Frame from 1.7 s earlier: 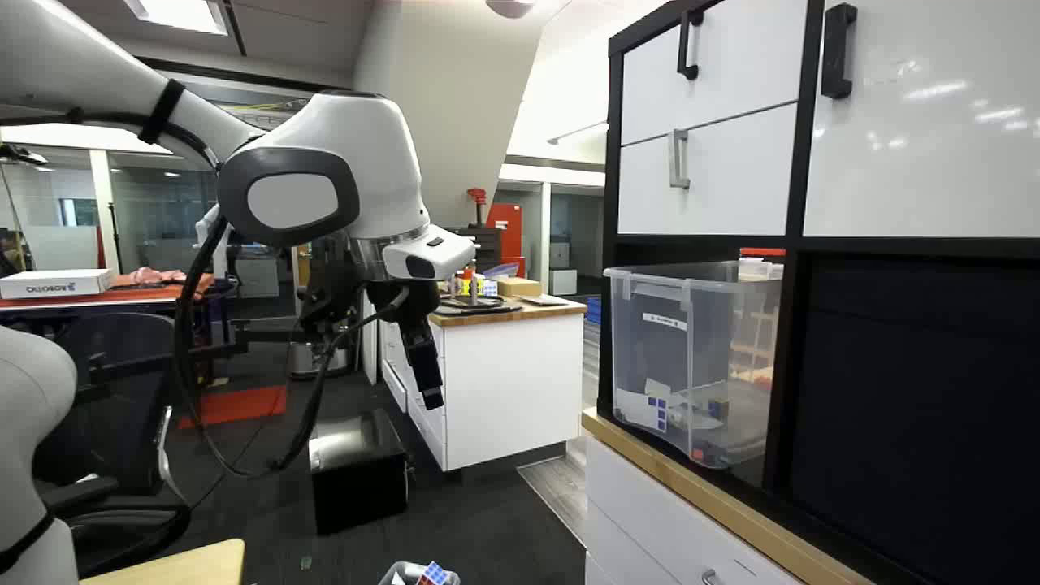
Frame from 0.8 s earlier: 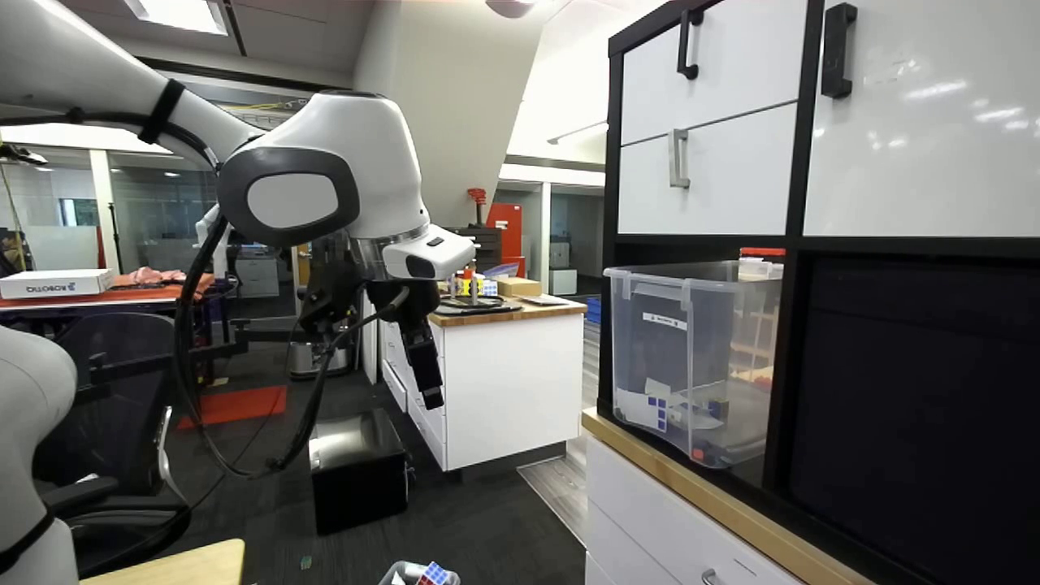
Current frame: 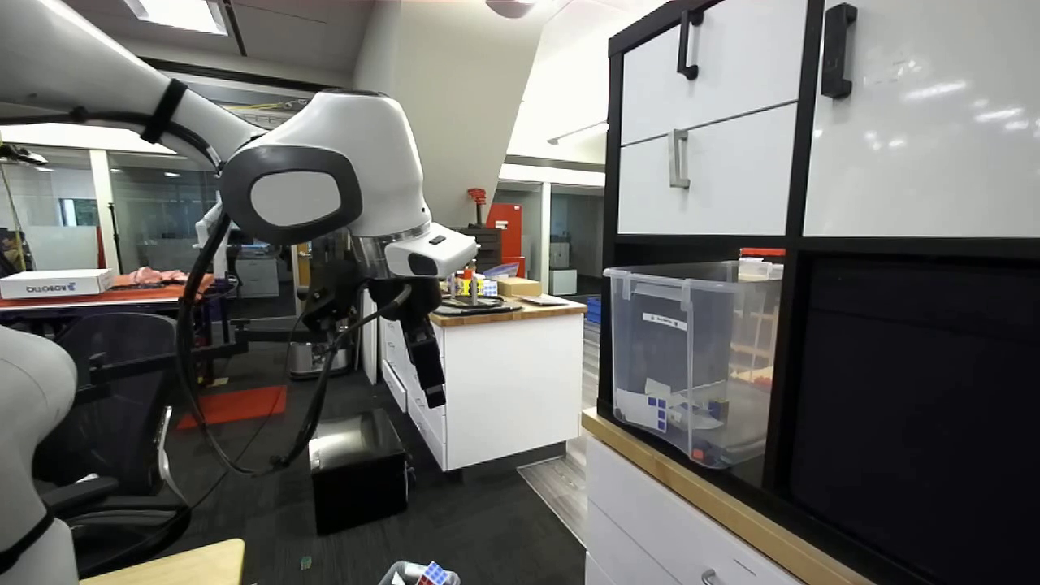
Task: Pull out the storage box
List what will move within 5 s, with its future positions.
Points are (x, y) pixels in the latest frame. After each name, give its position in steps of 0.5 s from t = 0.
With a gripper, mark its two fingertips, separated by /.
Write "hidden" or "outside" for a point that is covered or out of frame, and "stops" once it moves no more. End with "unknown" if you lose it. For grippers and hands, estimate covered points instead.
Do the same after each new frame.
gripper: (438, 403)/(427, 367) (454, 404)/(438, 375) (499, 381)/(476, 360) (541, 376)/(513, 358) (557, 379)/(528, 361) (557, 379)/(528, 361) (568, 362)/(534, 349) (587, 329)/(546, 322) (593, 310)/(545, 313) stops

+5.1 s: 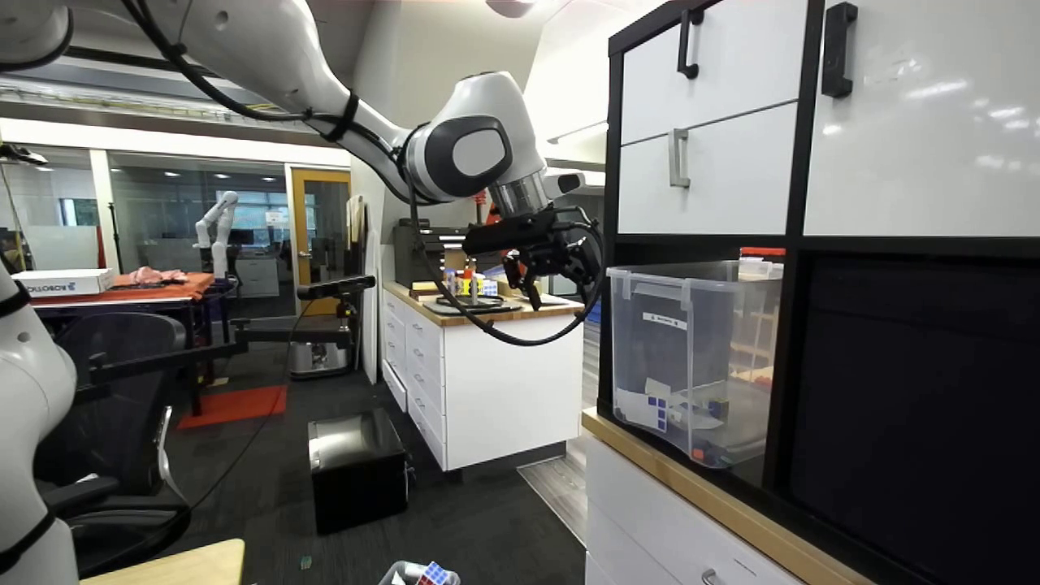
clear plastic storage box: (695, 361) (695, 361) (695, 361) (695, 361) (695, 361) (697, 360) (698, 359) (695, 360) (688, 366) (682, 369) (677, 370)
gripper: (588, 304)/(541, 308) (589, 282)/(544, 293) (597, 266)/(552, 284) (611, 252)/(569, 277) (626, 256)/(587, 284) (637, 271)/(600, 297) (631, 279)/(613, 292) (616, 288)/(609, 293) (604, 290)/(596, 294) (590, 286)/(582, 291) (595, 266)/(571, 281)

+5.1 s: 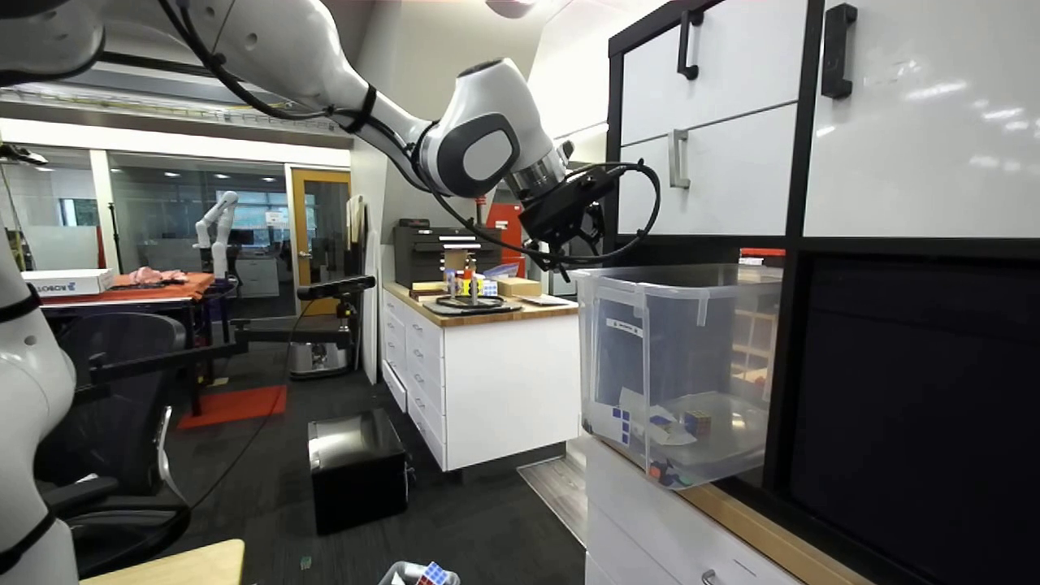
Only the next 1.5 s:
gripper: (597, 262)/(570, 279) (603, 243)/(558, 267) (596, 238)/(545, 252) (598, 255)/(548, 263)

